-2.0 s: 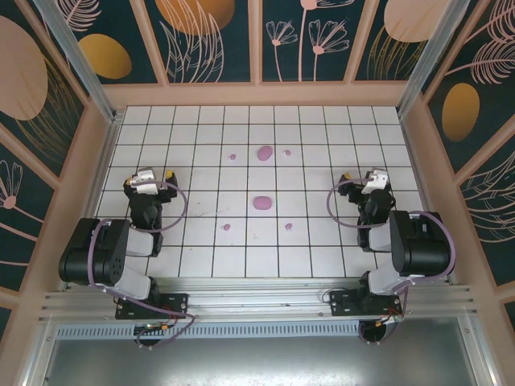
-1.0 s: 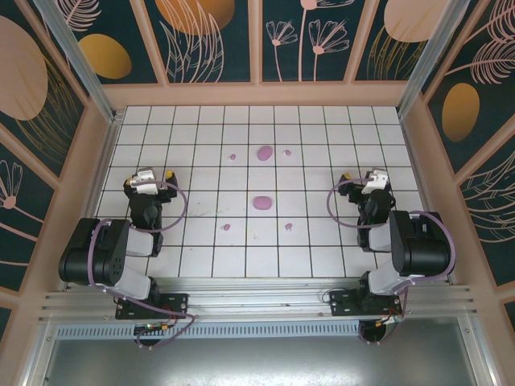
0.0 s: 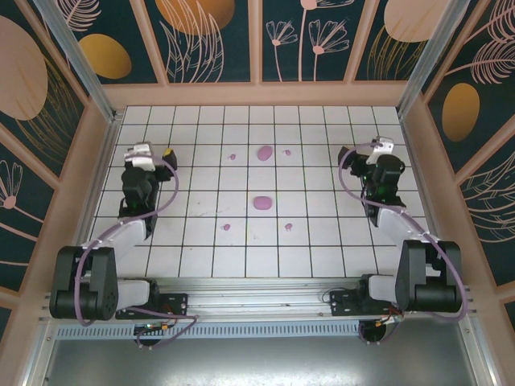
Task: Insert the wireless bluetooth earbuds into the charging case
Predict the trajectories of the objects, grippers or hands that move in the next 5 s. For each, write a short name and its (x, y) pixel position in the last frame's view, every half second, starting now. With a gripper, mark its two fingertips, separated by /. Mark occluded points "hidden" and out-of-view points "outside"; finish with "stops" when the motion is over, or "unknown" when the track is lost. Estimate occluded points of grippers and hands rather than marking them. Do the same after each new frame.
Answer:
pink oval charging case: (265, 153) (265, 153) (265, 153) (265, 153) (267, 155) (268, 160) (273, 159) (274, 162) (271, 165) (270, 158) (273, 148)
robot's left gripper: (141, 153)/(167, 150) (223, 145)/(241, 148) (242, 142)/(260, 149) (253, 147)/(271, 156) (257, 153)/(270, 161) (260, 164)/(266, 169) (265, 159)/(270, 165) (269, 165)/(273, 172) (268, 168)/(271, 175) (262, 155)/(271, 168) (253, 149)/(264, 164)
robot's right gripper: (347, 148)/(373, 153) (316, 166)/(337, 174) (309, 164)/(330, 173) (308, 162)/(329, 172) (308, 160)/(328, 170) (313, 154)/(332, 166) (300, 150)/(315, 161) (280, 160)/(294, 167) (271, 168)/(277, 172) (270, 163)/(272, 166) (276, 146)/(277, 151)

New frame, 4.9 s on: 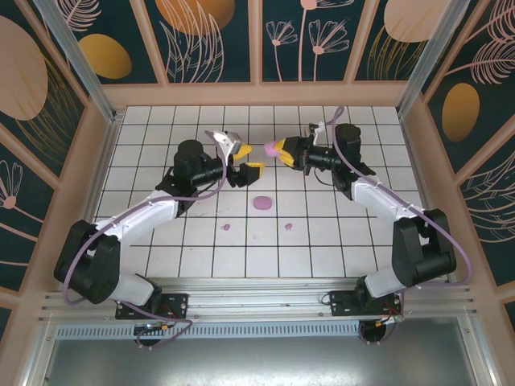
pink oval charging case: (273, 149) (274, 144) (269, 146) (269, 146) (269, 146) (260, 144) (258, 154) (259, 156) stops
robot's left gripper: (252, 149)/(264, 164) (261, 148)/(267, 160) (267, 141)/(271, 151) (267, 142)/(271, 153) (267, 146)/(269, 151) (258, 143)/(259, 147) (255, 154)/(256, 159) (255, 159)/(256, 164) stops
robot's right gripper: (276, 147)/(277, 152) (278, 142)/(278, 147) (272, 146)/(273, 151) (273, 145)/(273, 150) (273, 145)/(273, 150) (285, 133)/(289, 144) (269, 155)/(281, 143) (263, 165)/(273, 151) (261, 167)/(270, 154) (263, 156)/(270, 149) (262, 160)/(269, 150)

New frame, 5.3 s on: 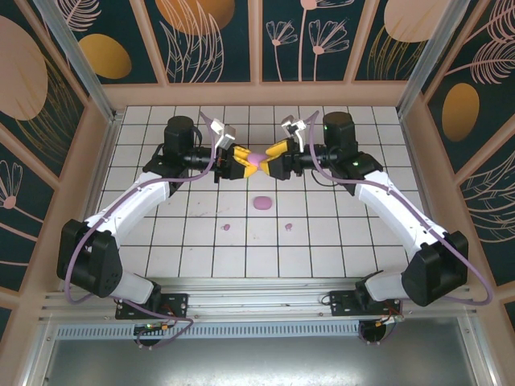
robot's right gripper: (261, 165)/(266, 154) (259, 165)/(261, 159) (260, 158)/(262, 154) (262, 148)/(268, 145) (264, 146)/(272, 144) (270, 142)/(279, 142) (264, 166)/(274, 158) (258, 160)/(268, 152) (258, 149)/(269, 144) (259, 150)/(270, 145) (260, 161)/(271, 154)

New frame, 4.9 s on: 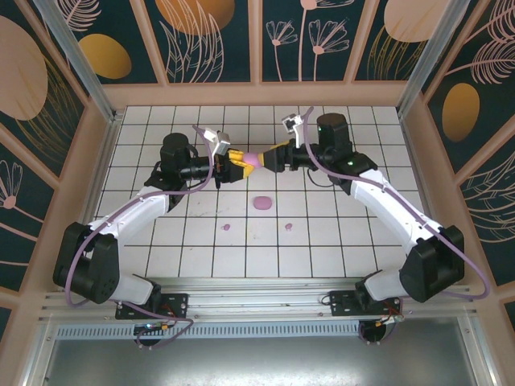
pink oval charging case: (253, 161) (252, 161) (250, 162) (250, 162) (250, 163) (246, 162) (229, 158) (211, 161) stops
robot's left gripper: (250, 160)/(252, 165) (249, 161)/(251, 166) (247, 165)/(249, 171) (247, 165)/(249, 171) (248, 163)/(250, 170) (248, 163)/(250, 169) (221, 157)/(224, 161) (207, 166)/(212, 168) stops
robot's right gripper: (259, 157)/(270, 151) (258, 162)/(268, 154) (257, 155)/(268, 148) (257, 155)/(268, 148) (257, 156)/(269, 149) (259, 153)/(271, 146) (254, 141)/(267, 143) (231, 147)/(238, 149) (234, 153)/(241, 156) (232, 153)/(239, 156) (229, 152)/(236, 154)

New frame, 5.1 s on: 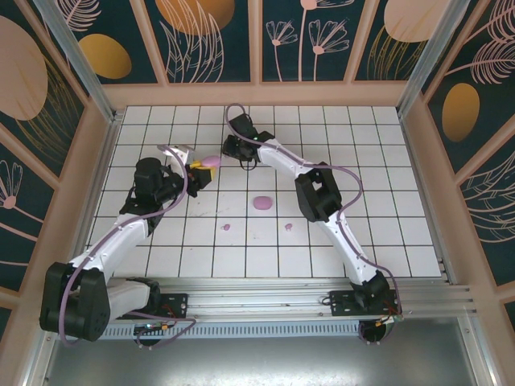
pink oval charging case: (210, 162) (210, 162) (210, 162) (208, 162) (208, 163) (215, 166) (232, 170) (237, 168) stops
small pink earbud: (227, 155) hidden hidden hidden hidden hidden hidden hidden hidden hidden (288, 180)
robot's left gripper: (207, 165)/(211, 168) (206, 165)/(211, 168) (206, 165)/(211, 168) (204, 167)/(209, 169) (203, 166)/(208, 169) (211, 170)/(215, 172) (228, 171)/(232, 174) (234, 169)/(238, 172) stops
robot's right gripper: (227, 149)/(234, 152) (220, 149)/(225, 150) (219, 156)/(223, 156) (218, 158)/(221, 157) (237, 174)/(238, 173) (282, 182)/(284, 182) (289, 178)/(299, 177) (291, 193)/(296, 196) (286, 185)/(289, 188) (287, 181)/(291, 184) (287, 175)/(292, 179)

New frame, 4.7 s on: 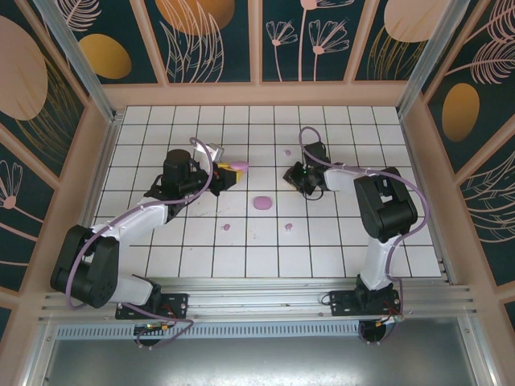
pink oval charging case: (238, 167) (238, 167) (238, 167) (237, 166) (237, 166) (241, 160) stops
small pink earbud: hidden (288, 180) (288, 181) (282, 181) (281, 167) (262, 168) (251, 166) (248, 162) (246, 162) (244, 163) hidden
robot's left gripper: (235, 169)/(239, 172) (234, 169)/(238, 171) (234, 169)/(238, 172) (232, 168)/(237, 171) (233, 167)/(237, 171) (237, 158)/(241, 162) (240, 157)/(243, 162) (242, 160)/(245, 165) stops
robot's right gripper: (287, 179)/(292, 183) (286, 175)/(292, 179) (286, 177)/(291, 180) (282, 178)/(285, 179) (286, 165)/(287, 166) (262, 165)/(263, 165) (253, 163)/(253, 163) (250, 154)/(250, 154) (248, 153)/(249, 153) (246, 153)/(247, 153) (244, 156)/(245, 156)

